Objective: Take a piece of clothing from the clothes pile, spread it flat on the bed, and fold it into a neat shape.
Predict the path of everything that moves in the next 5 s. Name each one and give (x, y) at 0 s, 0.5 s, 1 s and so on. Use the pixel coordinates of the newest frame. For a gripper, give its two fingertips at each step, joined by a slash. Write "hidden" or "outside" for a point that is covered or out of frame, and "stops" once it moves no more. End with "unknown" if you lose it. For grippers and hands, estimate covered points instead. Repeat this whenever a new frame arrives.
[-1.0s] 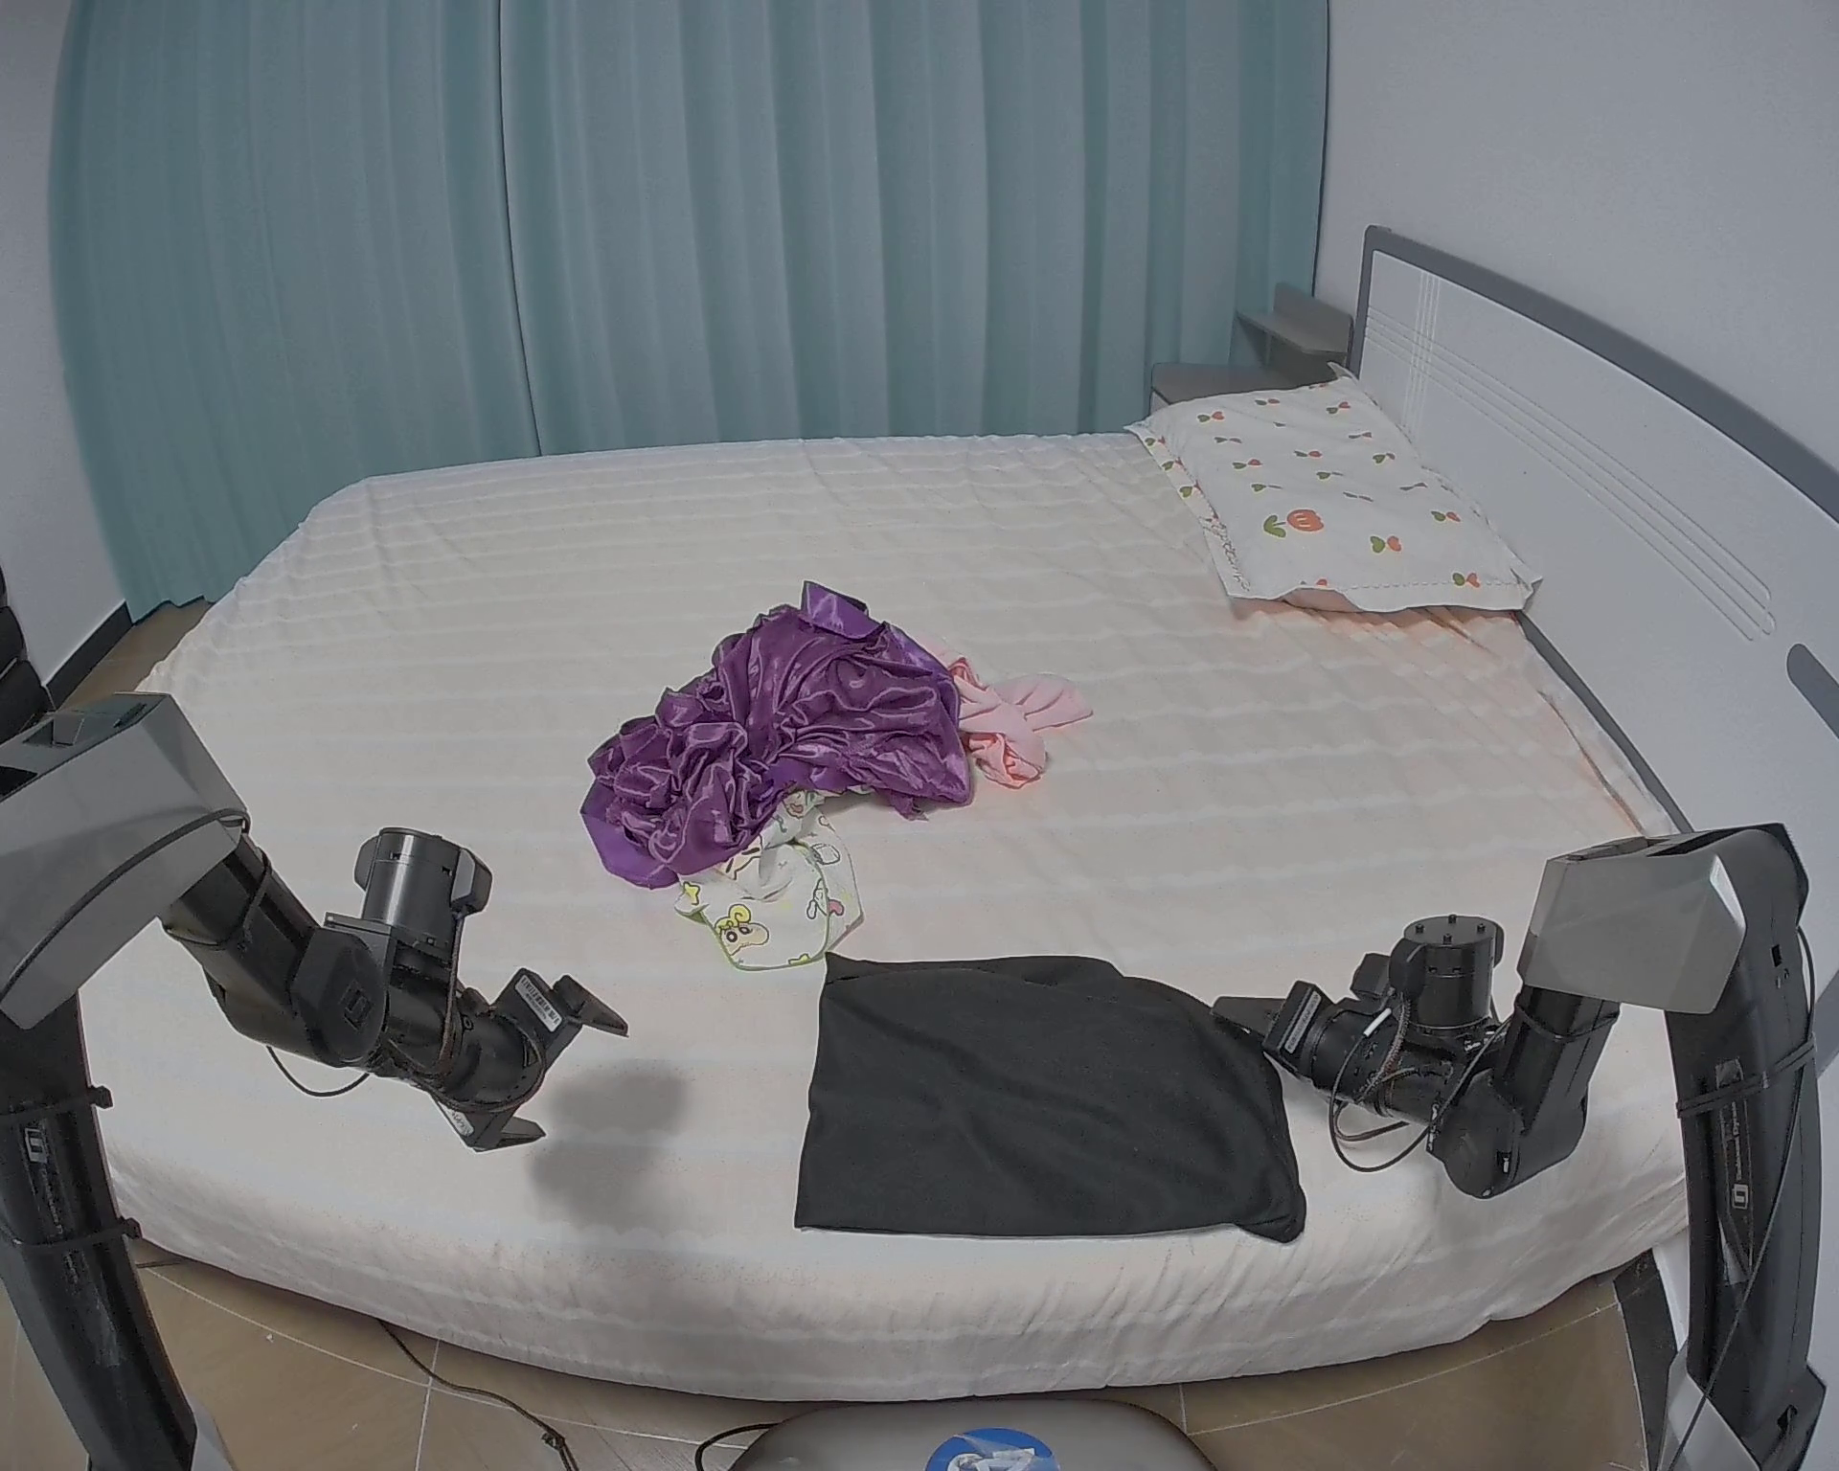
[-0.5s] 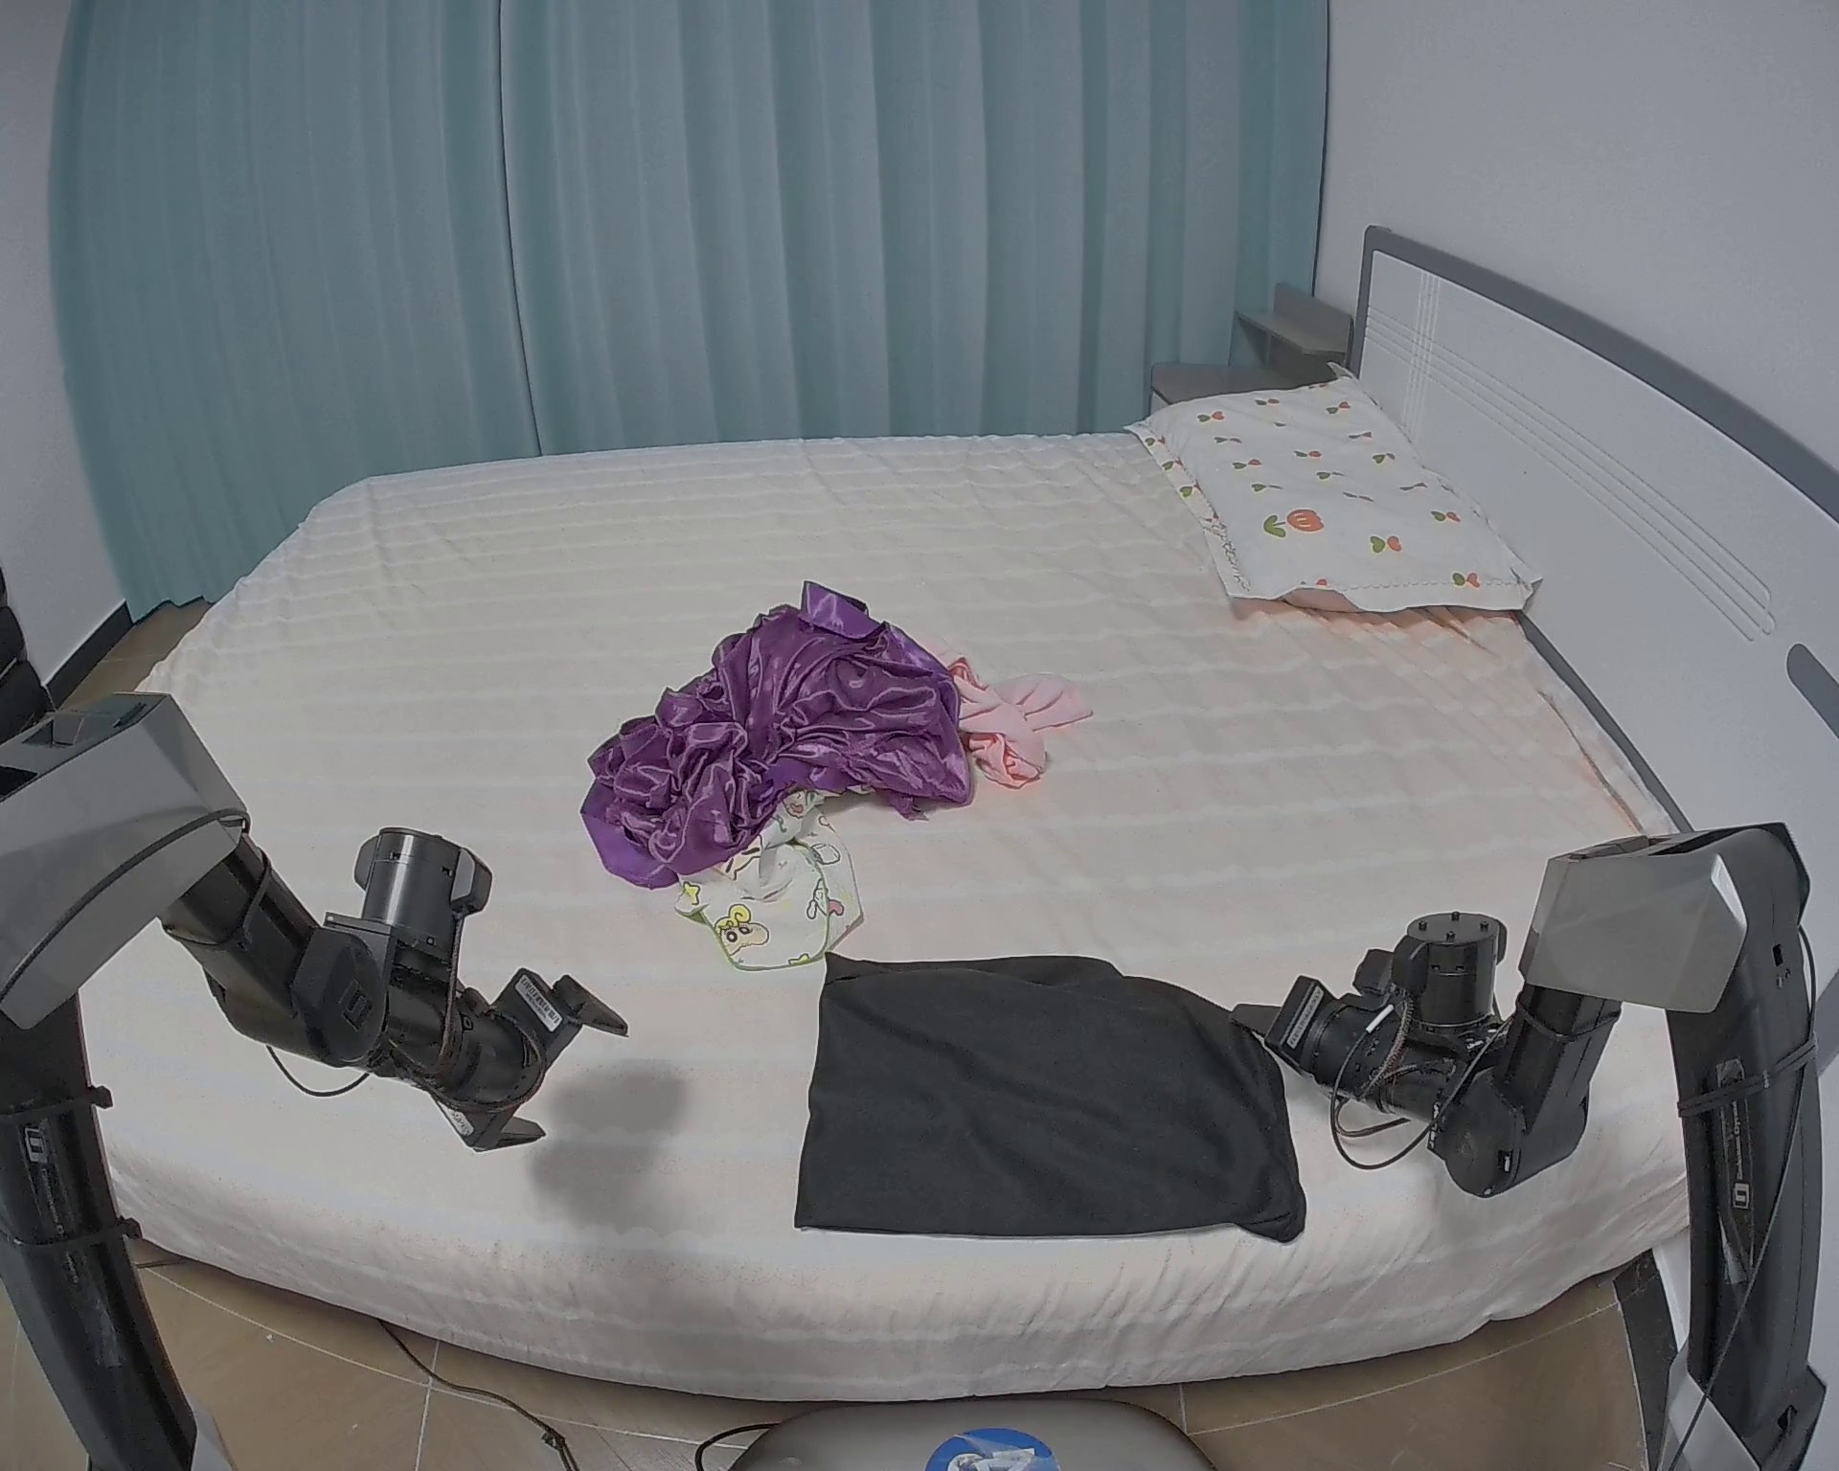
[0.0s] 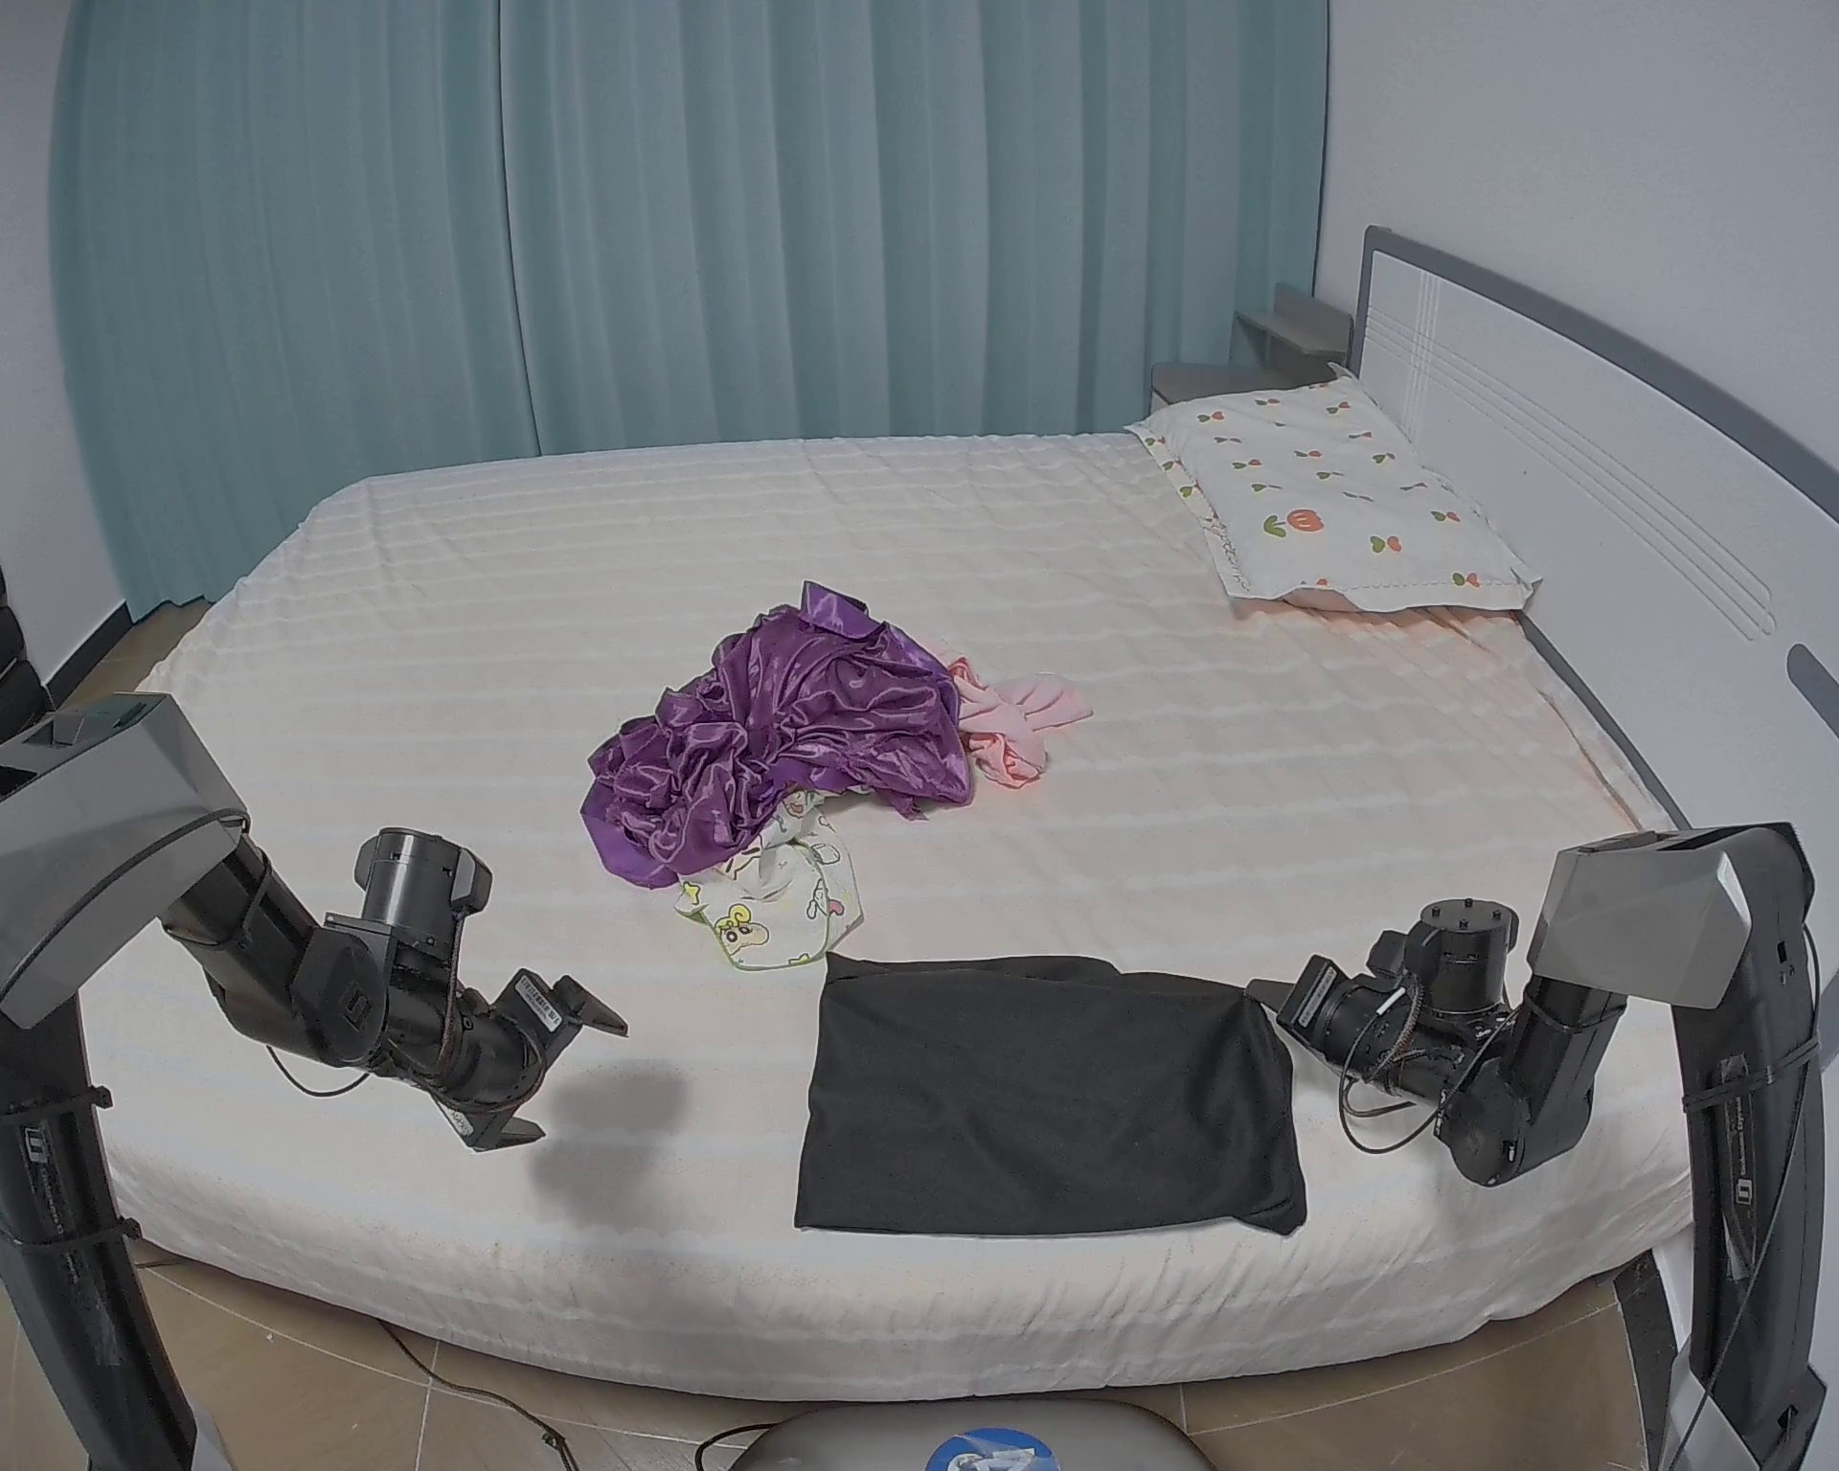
robot's left gripper: (545, 1127)/(625, 1029) (545, 1127)/(625, 1029) (545, 1127)/(625, 1029) (545, 1127)/(625, 1028) (505, 1034)/(587, 922) (327, 889)/(421, 768) (61, 919)/(140, 822) outside/(16, 1099) outside/(50, 1179) (9, 1224)/(115, 1231) (80, 1224)/(208, 1287)
robot's right gripper: (1255, 978)/(1258, 981) (1262, 977)/(1266, 980) (1266, 983)/(1269, 986) (1250, 946)/(1307, 997) (1369, 822)/(1431, 884) (1577, 798)/(1632, 853) (1789, 1056)/(1823, 1008) (1785, 1262)/outside (1781, 1276)/outside (1690, 1296)/(1798, 1191) (1720, 1251)/(1824, 1163)

